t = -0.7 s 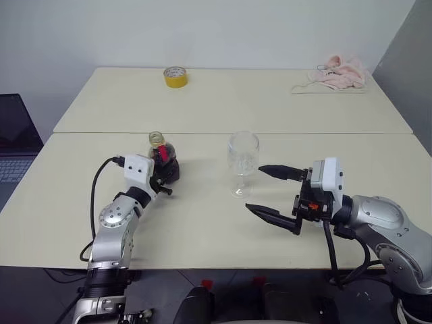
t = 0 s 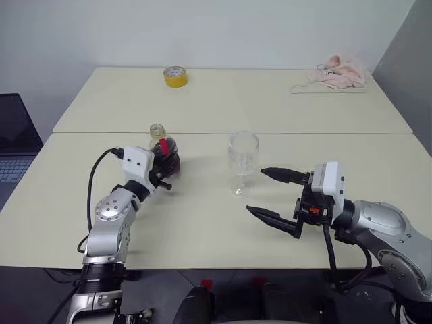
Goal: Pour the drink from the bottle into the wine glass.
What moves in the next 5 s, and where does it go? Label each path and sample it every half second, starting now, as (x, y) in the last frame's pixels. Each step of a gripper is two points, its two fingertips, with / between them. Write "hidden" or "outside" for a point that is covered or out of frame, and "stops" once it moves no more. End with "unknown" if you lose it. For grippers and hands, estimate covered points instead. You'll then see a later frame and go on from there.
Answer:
clear drink bottle with red label: (165, 154) (183, 139) (201, 125) (214, 118) (217, 113) (215, 111) (213, 109) (212, 107) (211, 103) stops
left gripper: (153, 149)/(176, 157) (172, 134)/(192, 145) (191, 118)/(209, 133) (206, 108)/(218, 128) (211, 102)/(218, 124) (214, 100)/(215, 121) (217, 98)/(213, 119) (219, 95)/(212, 115) (218, 90)/(211, 111) stops
right gripper: (246, 207)/(260, 171) (250, 193)/(267, 161) (254, 180)/(275, 151) (251, 172)/(273, 145) (246, 166)/(269, 140) (244, 166)/(266, 139) (242, 165)/(264, 139) (241, 165)/(263, 138) (240, 167)/(261, 140) stops

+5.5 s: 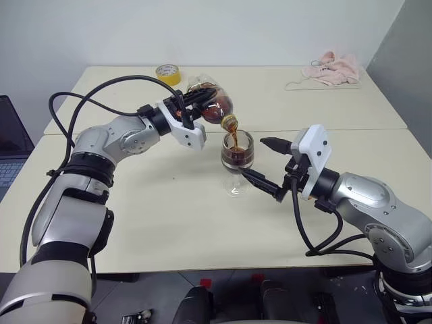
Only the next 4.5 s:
clear drink bottle with red label: (211, 101) (211, 101) (211, 101) (212, 107) (204, 112) (180, 120) (162, 143) (155, 151) stops
left gripper: (216, 90)/(211, 111) (216, 90)/(211, 111) (216, 90)/(211, 111) (215, 94)/(212, 115) (200, 100)/(207, 120) (169, 116)/(188, 127) (149, 142)/(172, 146) (142, 151)/(166, 155) (138, 153)/(169, 160) (131, 157)/(167, 165)
right gripper: (239, 168)/(259, 140) (239, 169)/(259, 140) (239, 169)/(259, 141) (239, 170)/(259, 142) (238, 170)/(257, 141) (235, 178)/(254, 145) (234, 189)/(253, 154) (235, 186)/(253, 153) (237, 191)/(255, 159) (244, 196)/(262, 166)

